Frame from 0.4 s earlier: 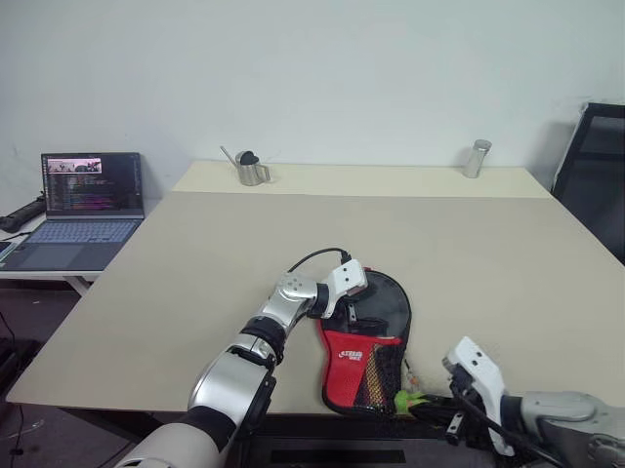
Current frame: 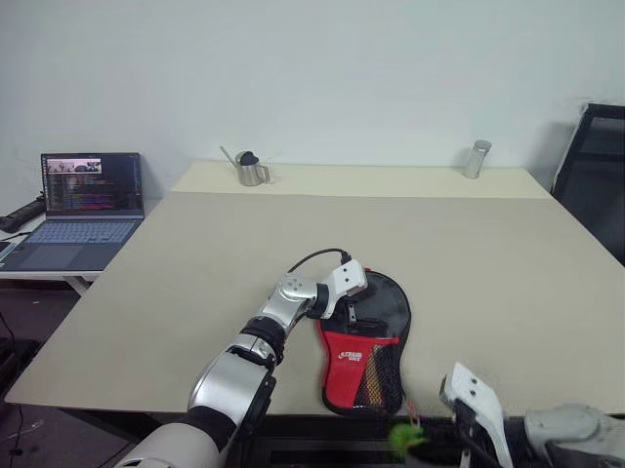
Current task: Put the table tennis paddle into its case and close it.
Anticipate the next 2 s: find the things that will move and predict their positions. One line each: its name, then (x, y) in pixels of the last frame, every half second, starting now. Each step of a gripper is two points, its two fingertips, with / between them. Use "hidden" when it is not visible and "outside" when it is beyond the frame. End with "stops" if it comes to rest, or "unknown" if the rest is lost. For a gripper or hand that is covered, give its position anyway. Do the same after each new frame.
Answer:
green plush zipper charm: (406, 440) (394, 462) (393, 432) (387, 431) (381, 424)
left gripper: (387, 323)/(386, 330) (387, 323)/(386, 330) (387, 323)/(386, 330) (319, 301)/(333, 320) (264, 280)/(291, 309)
right gripper: (411, 442)/(406, 451) (406, 463)/(401, 466) (406, 377)/(397, 423) (426, 305)/(412, 336) (446, 250)/(428, 270)

